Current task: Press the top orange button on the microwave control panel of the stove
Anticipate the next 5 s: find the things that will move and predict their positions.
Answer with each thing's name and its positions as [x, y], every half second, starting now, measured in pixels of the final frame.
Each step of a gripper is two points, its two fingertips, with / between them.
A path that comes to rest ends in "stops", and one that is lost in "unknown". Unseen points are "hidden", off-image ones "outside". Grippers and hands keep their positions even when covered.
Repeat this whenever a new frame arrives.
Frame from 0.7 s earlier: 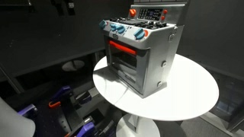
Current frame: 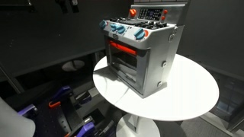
black two-finger robot gripper: [65, 13]/[76, 12] outside outside outside [156, 5]/[165, 2] [159, 7]/[169, 4] [162, 10]/[172, 8] [164, 11]/[174, 9] [159, 9]/[169, 8] [151, 7]/[160, 7] [137, 4]/[146, 3]

